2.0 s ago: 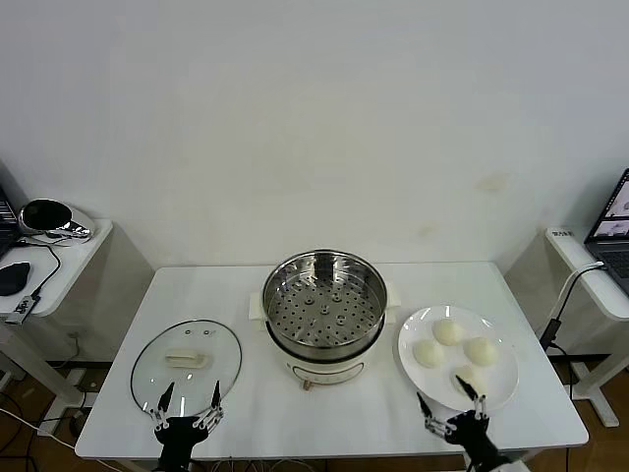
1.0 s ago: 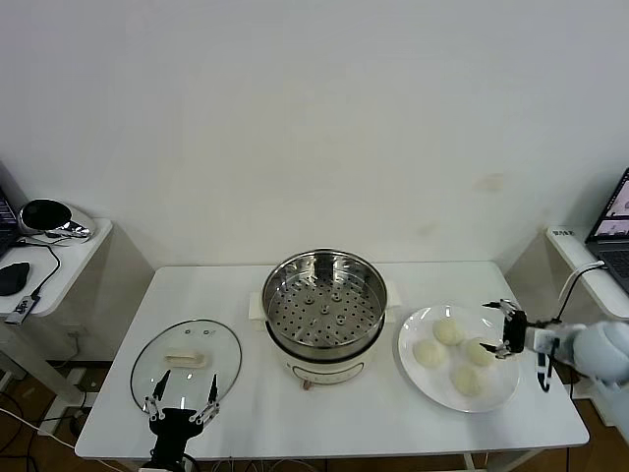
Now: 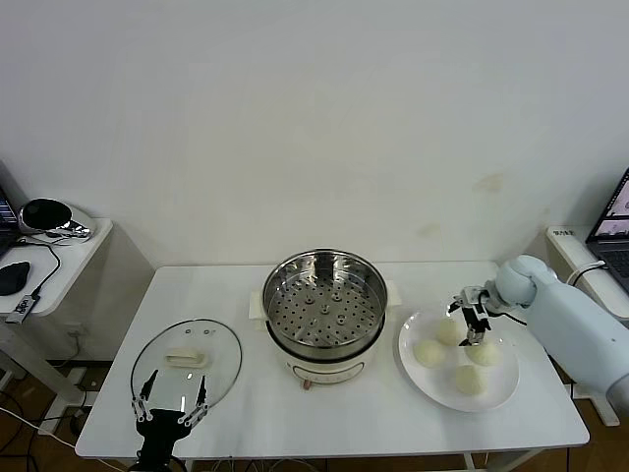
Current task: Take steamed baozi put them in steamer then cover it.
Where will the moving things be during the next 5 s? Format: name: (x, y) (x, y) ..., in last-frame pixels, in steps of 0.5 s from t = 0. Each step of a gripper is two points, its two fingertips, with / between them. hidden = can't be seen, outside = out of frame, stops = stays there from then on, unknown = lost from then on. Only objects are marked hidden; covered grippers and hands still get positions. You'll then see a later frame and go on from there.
white steamed baozi: (448, 331) (448, 331) (451, 327) (445, 289) (399, 250) (343, 262) (325, 275) (322, 281) stops
robot's left gripper: (156, 368)/(203, 374) (153, 367)/(201, 373) (151, 366)/(199, 372) (154, 361)/(201, 367) (149, 355)/(197, 360) (139, 353)/(189, 358) (136, 351)/(187, 355) (136, 350)/(186, 353) (133, 343)/(184, 347) stops
robot's right gripper: (447, 316)/(457, 347) (446, 322)/(454, 347) (449, 313)/(457, 335) (434, 261)/(443, 284) (368, 236)/(381, 259) (319, 262)/(340, 278) (309, 275)/(334, 283) (307, 274)/(340, 282) (326, 244)/(356, 267) (422, 265)/(440, 301) (455, 314)/(469, 352)

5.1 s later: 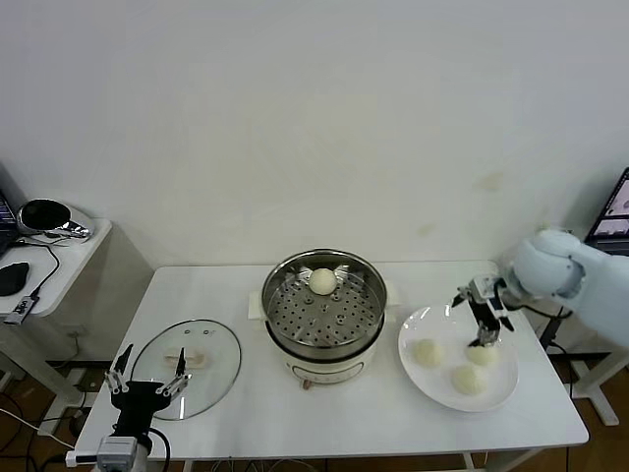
white steamed baozi: (429, 353) (429, 353) (429, 353) (428, 351) (425, 331) (420, 290) (392, 279) (350, 288) (307, 296) (291, 299) (291, 299)
robot's left gripper: (130, 343)/(181, 347) (124, 346)/(176, 349) (121, 347)/(172, 350) (120, 347)/(172, 350) (121, 345)/(173, 348) (125, 342)/(176, 345) (118, 342)/(169, 344) stops
robot's right gripper: (457, 320)/(470, 357) (444, 332)/(454, 366) (425, 337)/(435, 370) (423, 341)/(430, 365) (439, 327)/(446, 351) (425, 268)/(432, 295) (348, 261)/(353, 287) (301, 285)/(303, 309) (289, 288)/(291, 312) (295, 278)/(298, 310) (363, 262)/(374, 297)

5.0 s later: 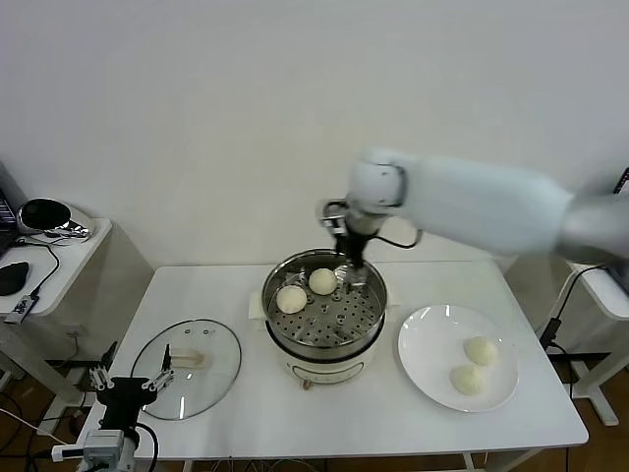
white steamed baozi: (469, 380) (469, 380) (469, 380) (469, 380) (465, 355) (462, 330) (446, 307) (379, 291) (335, 290) (325, 311) (319, 324)
robot's right gripper: (363, 262)/(374, 297) (448, 302)/(463, 340) (472, 346)/(488, 383) (469, 360)/(483, 396) (465, 368)/(475, 396) (467, 351)/(475, 374) (438, 267)/(445, 290) (355, 255)/(369, 277) (314, 299)/(336, 315) (305, 319)/(331, 328) (303, 313)/(340, 323)

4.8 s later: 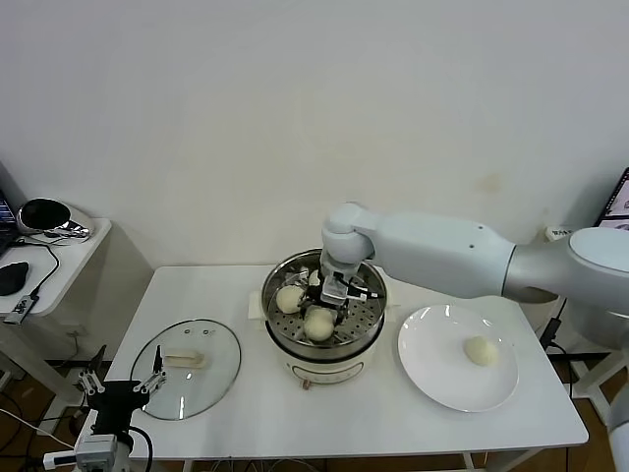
white steamed baozi: (481, 350) (481, 350) (481, 350) (481, 350) (481, 350) (481, 349) (481, 348) (481, 335) (438, 286) (372, 275) (347, 287)
robot's right gripper: (303, 320)/(336, 329) (321, 287)/(358, 305) (407, 272)/(429, 306) (475, 315)/(488, 352) (493, 335)/(504, 370) (481, 336)/(491, 370) (480, 339)/(487, 364) (481, 327)/(487, 350) (435, 270)/(440, 296) (365, 264)/(368, 290) (347, 281)/(349, 305)

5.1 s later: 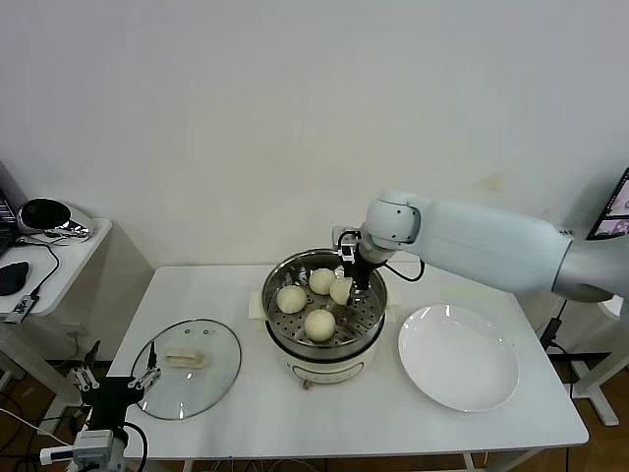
glass lid with cream handle: (186, 369) (186, 369) (186, 369) (186, 369) (186, 369) (186, 369) (186, 369) (186, 369) (186, 369) (177, 367) (169, 365)
robot's left gripper: (96, 339)/(150, 340) (96, 340)/(150, 341) (97, 338)/(151, 339) (100, 338)/(153, 338) (102, 345)/(154, 345) (104, 342)/(151, 352) (140, 345)/(161, 367) (164, 337)/(171, 360) (182, 324)/(187, 347) (185, 328)/(188, 341) (177, 332)/(178, 334)
robot's right gripper: (348, 282)/(350, 306) (352, 288)/(354, 313) (357, 276)/(358, 310) (359, 268)/(349, 304) (374, 255)/(349, 286) (449, 282)/(411, 301) (528, 338)/(483, 342) (553, 367)/(506, 365) (557, 380)/(509, 377) (552, 383)/(504, 381) (541, 383)/(495, 381)

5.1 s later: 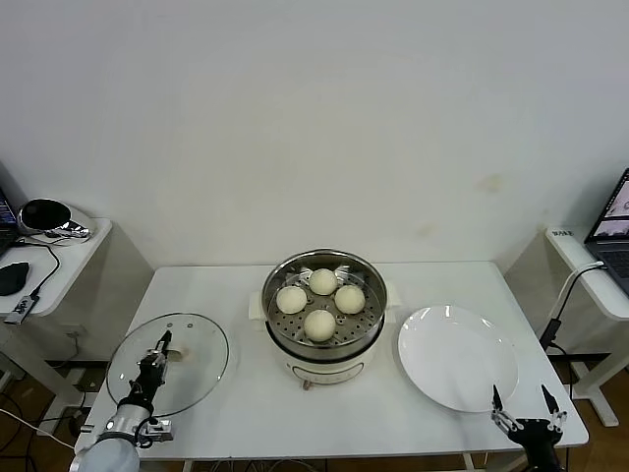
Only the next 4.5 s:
glass lid with cream handle: (167, 365) (159, 333) (216, 309) (263, 300) (307, 293) (322, 296) stops
robot's left gripper: (171, 329)/(172, 331) (150, 296)/(152, 298) (204, 269)/(205, 271) (274, 255)/(275, 258) (306, 248)/(307, 251) (323, 253)/(323, 256) (331, 258)/(331, 261) (327, 255)/(329, 267) (298, 260)/(310, 289) (209, 327)/(246, 345)
robot's right gripper: (538, 382)/(492, 381) (527, 382)/(482, 383) (517, 387)/(472, 388) (509, 386)/(465, 388) (507, 388)/(463, 391) (505, 390)/(462, 393) (501, 390)/(459, 393) (499, 391)/(457, 394) (497, 391)/(455, 395) (484, 392)/(442, 397)

